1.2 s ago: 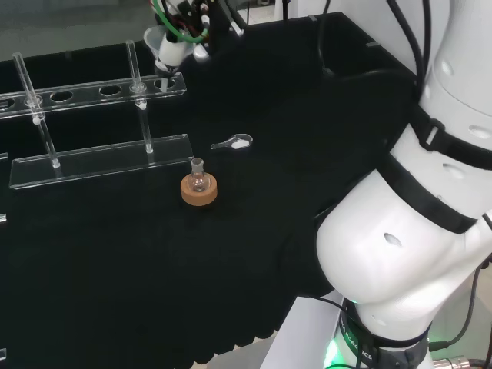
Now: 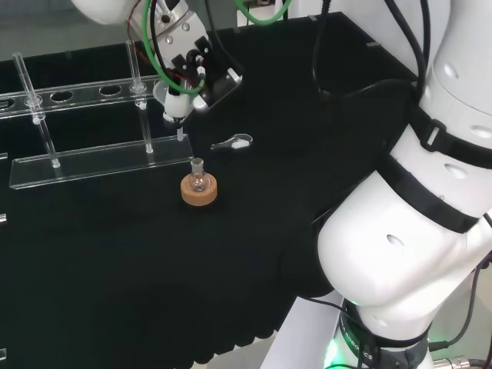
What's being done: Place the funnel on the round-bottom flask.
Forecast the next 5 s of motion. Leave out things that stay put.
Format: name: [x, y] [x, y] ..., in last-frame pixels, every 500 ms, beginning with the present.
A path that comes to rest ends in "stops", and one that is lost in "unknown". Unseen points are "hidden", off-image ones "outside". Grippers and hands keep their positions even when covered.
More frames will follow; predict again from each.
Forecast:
translucent plastic funnel: [176, 109] [180, 119] [184, 122] [189, 131] [191, 136] [193, 139] [194, 144] [194, 148] [194, 153] stops
robot's hand: [184, 99] [188, 114] [189, 108] [194, 120] [190, 125] [195, 128] [195, 134] [191, 138] [199, 141] [193, 139] [171, 127]

